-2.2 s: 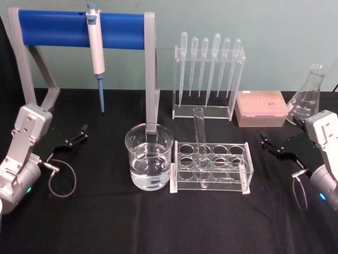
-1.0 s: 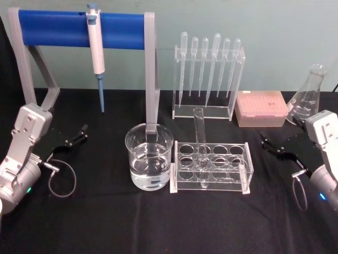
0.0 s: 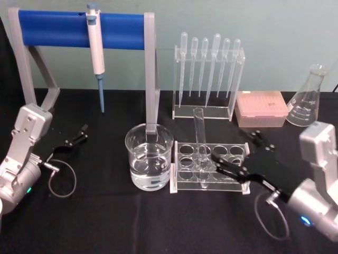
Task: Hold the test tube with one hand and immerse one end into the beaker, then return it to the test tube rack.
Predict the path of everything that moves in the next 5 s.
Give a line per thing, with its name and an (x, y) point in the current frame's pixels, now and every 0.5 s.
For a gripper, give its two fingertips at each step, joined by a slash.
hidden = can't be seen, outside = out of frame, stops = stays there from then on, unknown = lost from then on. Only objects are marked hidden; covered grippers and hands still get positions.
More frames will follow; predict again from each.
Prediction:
glass test tube: (201, 148) (201, 148) (201, 148) (202, 148) (204, 137) (207, 117) (207, 110) stops
robot's right gripper: (212, 156)/(239, 133) (192, 147)/(216, 126) (185, 143)/(207, 124) (187, 139)/(200, 128) (194, 125)/(200, 120) (198, 100)/(204, 96) (198, 96)/(204, 91) stops

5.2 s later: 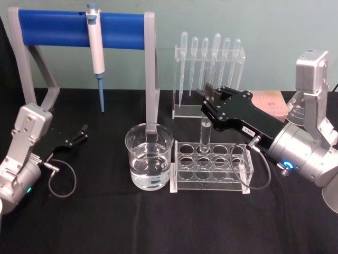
glass test tube: (207, 110) (207, 110) (207, 110) (207, 110) (207, 110) (207, 110) (207, 110) (207, 110) (207, 110) (207, 110) (200, 107)

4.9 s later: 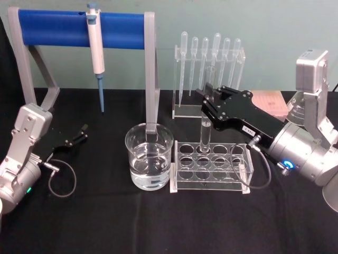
glass test tube: (207, 110) (173, 95) (152, 95) (149, 118) (148, 132) (148, 136) stops
robot's right gripper: (197, 96)/(204, 91) (163, 82)/(169, 76) (140, 83)/(146, 78) (136, 106)/(142, 101) (137, 119)/(143, 113) (138, 123)/(144, 118) stops

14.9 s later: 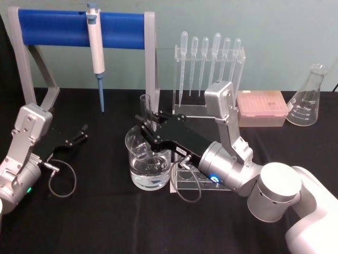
glass test tube: (148, 135) (158, 115) (167, 94) (192, 97) (206, 110) (206, 120) (206, 130) (205, 138) (203, 145) (202, 149) (202, 148)
robot's right gripper: (138, 121)/(144, 116) (134, 101)/(141, 95) (146, 73)/(153, 68) (188, 82)/(195, 77) (197, 104)/(204, 99) (197, 112)/(204, 107) (198, 116)/(205, 111) (195, 128)/(202, 123) (195, 135)/(201, 130) (189, 140)/(202, 130) (197, 157)/(224, 138)

